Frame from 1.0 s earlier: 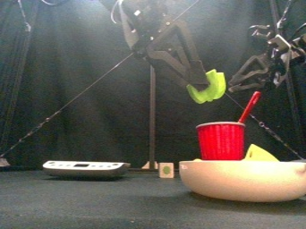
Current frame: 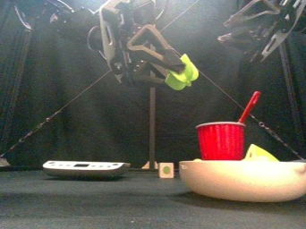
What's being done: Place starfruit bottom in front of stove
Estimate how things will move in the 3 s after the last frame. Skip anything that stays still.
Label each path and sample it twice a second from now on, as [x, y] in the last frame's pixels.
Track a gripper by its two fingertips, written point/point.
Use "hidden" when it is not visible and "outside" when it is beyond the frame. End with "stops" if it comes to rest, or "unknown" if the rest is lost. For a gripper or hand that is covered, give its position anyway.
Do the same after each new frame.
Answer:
green starfruit piece: [182, 73] [170, 88] [156, 90] [136, 124] [110, 135] [83, 145] [68, 151]
left gripper: [181, 70]/[172, 81] [168, 87]/[160, 97] [152, 89]/[144, 97] [130, 125]/[125, 127] [103, 133]/[103, 133] [76, 141]/[81, 139] [60, 145]/[68, 142]
right gripper: [225, 24]/[219, 39] [261, 85]/[266, 90] [243, 83]/[250, 87] [219, 76]/[225, 81] [226, 81]/[232, 86] [233, 87]/[240, 91] [237, 91]/[244, 94]

